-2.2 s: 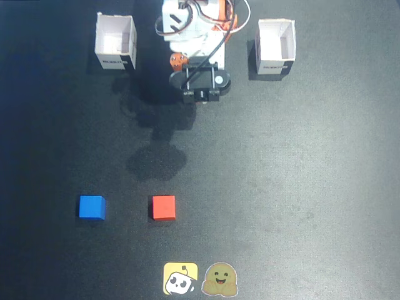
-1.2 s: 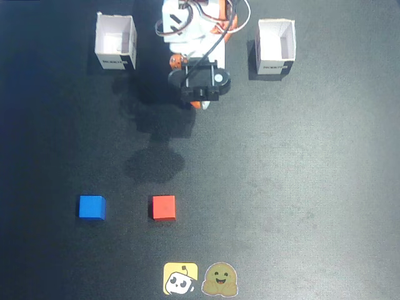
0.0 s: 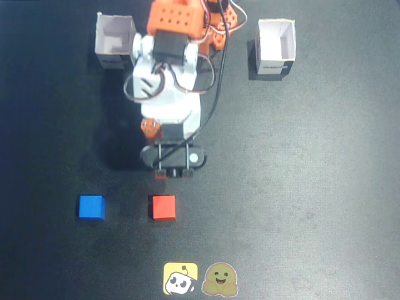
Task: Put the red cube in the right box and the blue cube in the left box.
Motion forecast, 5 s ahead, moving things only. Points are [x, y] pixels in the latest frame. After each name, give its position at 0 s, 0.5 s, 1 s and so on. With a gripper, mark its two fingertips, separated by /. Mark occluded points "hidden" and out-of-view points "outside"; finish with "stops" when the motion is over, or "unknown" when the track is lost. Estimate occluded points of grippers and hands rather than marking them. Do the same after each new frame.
red cube: [164, 208] [164, 208] [164, 208] [164, 208] [165, 207] [167, 204] [167, 190] [134, 132] [119, 76] [112, 52] [106, 36]
gripper: [174, 161]/[173, 161] [172, 189]/[149, 191] [176, 202]/[148, 205] [179, 205]/[149, 208] [178, 210]/[151, 214] [179, 211]/[160, 213] [179, 196]/[160, 199] [146, 149]/[126, 147] [123, 95]/[104, 87] [119, 64]/[103, 52] [114, 50]/[104, 34]

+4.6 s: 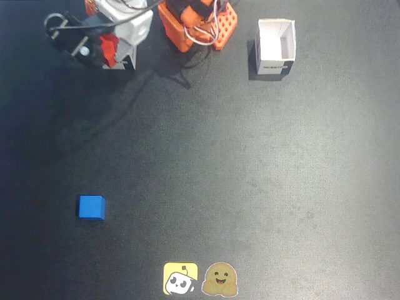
red cube: [111, 48] [104, 32] [102, 27] [101, 22] [101, 21] [109, 34] [115, 44] stops
gripper: [116, 60]/[102, 46] [113, 46]/[103, 31] [113, 45]/[103, 29] [106, 33]/[100, 16] [107, 33]/[102, 16] [109, 36]/[103, 15] [105, 38]/[104, 38] [117, 66]/[117, 66] [151, 98]/[151, 98] [173, 102]/[173, 102] [159, 105]/[159, 105]

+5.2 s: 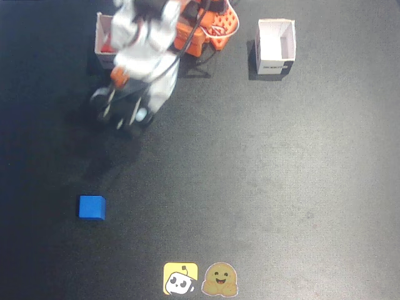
gripper: [146, 118]/[146, 118] [118, 151]/[118, 151] [102, 169]/[99, 168] [106, 183]/[94, 180] [111, 197]/[91, 193] [97, 201]/[76, 196] [97, 207]/[75, 203] [104, 211]/[80, 208] [108, 215]/[81, 213] [107, 220]/[81, 218] [103, 217]/[77, 215]

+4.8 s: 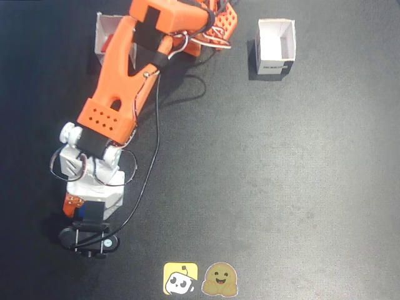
blue cube: [91, 208] [92, 208] [95, 204] [106, 183] [117, 162] [162, 132] [211, 106] [251, 78] [277, 50] [282, 32] [283, 26]
gripper: [102, 220]/[76, 218] [105, 216]/[79, 213] [105, 216]/[87, 214] [103, 197]/[84, 195] [119, 170]/[99, 168] [179, 144]/[159, 144] [221, 118]/[201, 121] [262, 82]/[244, 90] [286, 48]/[271, 58] [285, 31]/[271, 43] [286, 24]/[273, 36]

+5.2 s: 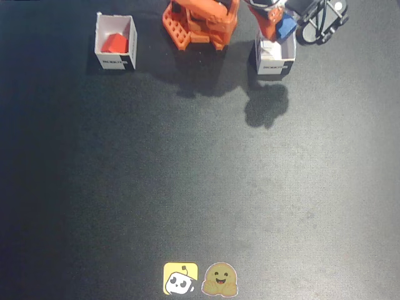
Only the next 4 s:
blue cube: [284, 26] [279, 39] [275, 47] [275, 47] hidden hidden [275, 47] stops
gripper: [288, 25]/[274, 37] [290, 25]/[274, 40] [292, 30]/[289, 33] [292, 59]/[292, 59] [241, 103]/[241, 103] [213, 96]/[213, 96] [208, 94]/[208, 94] [202, 105]/[202, 105] [200, 103]/[200, 103]

